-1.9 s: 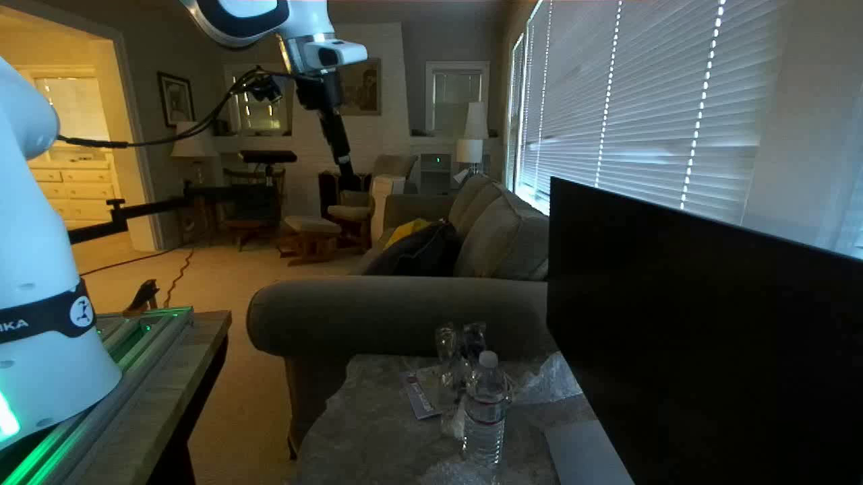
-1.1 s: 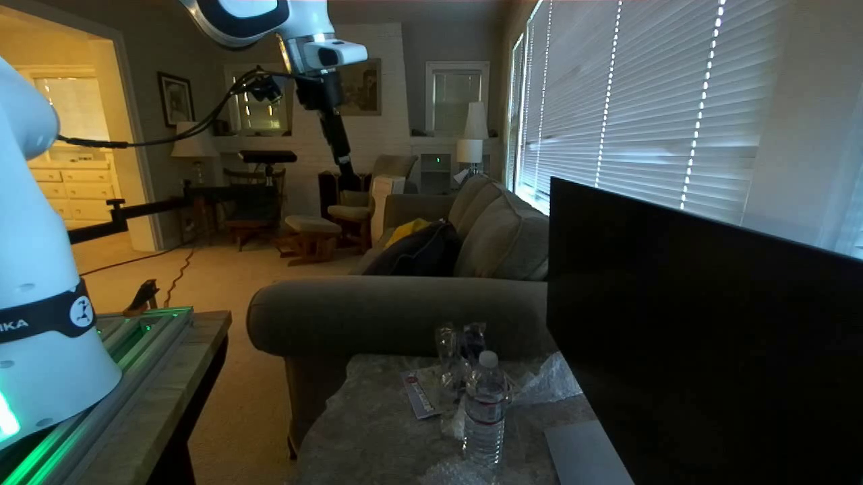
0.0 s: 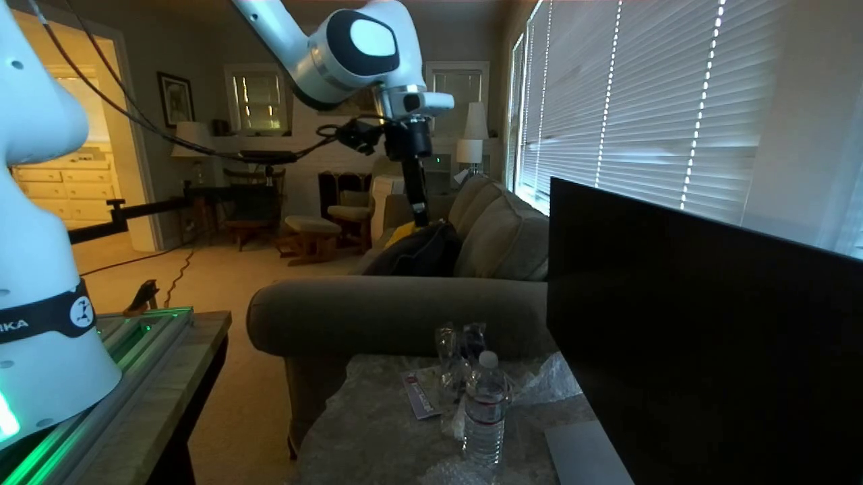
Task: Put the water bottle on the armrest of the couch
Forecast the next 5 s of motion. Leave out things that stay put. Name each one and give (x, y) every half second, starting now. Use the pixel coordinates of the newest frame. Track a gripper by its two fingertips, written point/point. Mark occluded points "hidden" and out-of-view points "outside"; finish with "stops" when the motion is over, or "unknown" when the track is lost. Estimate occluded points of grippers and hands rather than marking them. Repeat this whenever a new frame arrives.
gripper: (424, 226)/(427, 222) (448, 258)/(449, 252) (460, 292)/(462, 281) (472, 315)/(473, 301) (475, 319)/(475, 304) (488, 344)/(489, 325) (492, 363)/(491, 341) (490, 361)/(488, 337) (490, 360)/(486, 336) (490, 366)/(487, 342) (490, 368)/(488, 353)

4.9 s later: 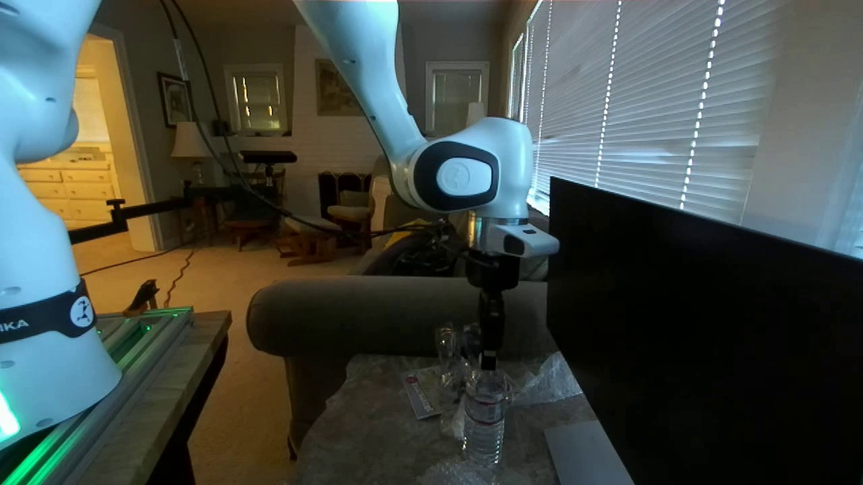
clear plastic water bottle: (484, 415) (484, 415) (479, 404) (474, 392) (465, 375) (431, 329) (391, 292) (360, 266) (349, 242) (340, 228) (341, 233)
gripper: (490, 369)/(488, 353) (491, 368)/(489, 352) (491, 366)/(490, 357) (494, 364)/(493, 355) (471, 325)/(470, 318) (433, 279)/(432, 273) (392, 245)/(391, 242) (354, 219)/(351, 220) (339, 186)/(335, 190) (342, 182)/(337, 185) (343, 191)/(338, 192)

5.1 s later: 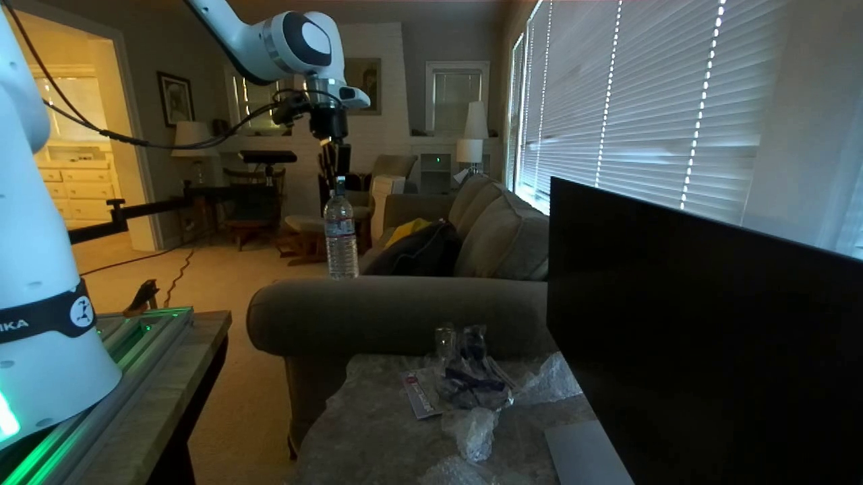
gripper: (342, 194)/(337, 196) (340, 198)/(335, 198) (340, 197)/(334, 196) (341, 203)/(336, 202) (343, 213)/(339, 211) (343, 215)/(339, 214) (344, 216)/(339, 215) (344, 216)/(338, 214) (348, 211)/(335, 208) (342, 196)/(329, 194) (329, 161)/(316, 163)

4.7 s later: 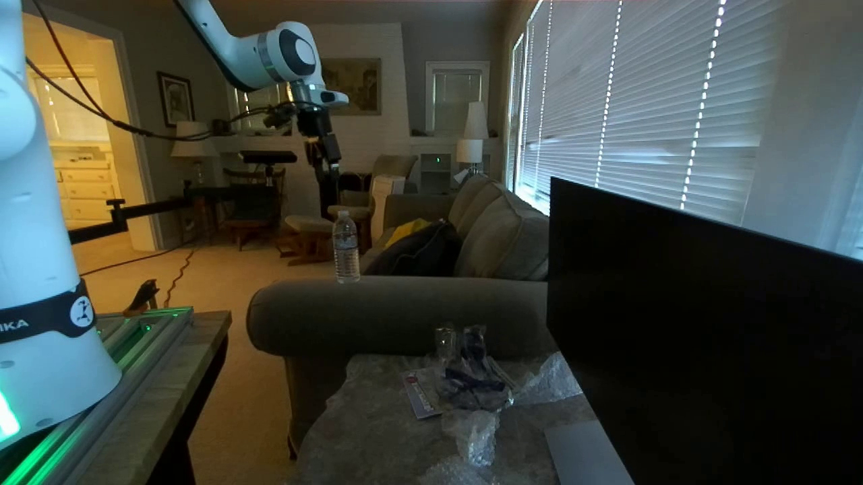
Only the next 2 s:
gripper: (337, 179)/(324, 180) (322, 146)/(309, 149) (320, 121)/(304, 124) stops

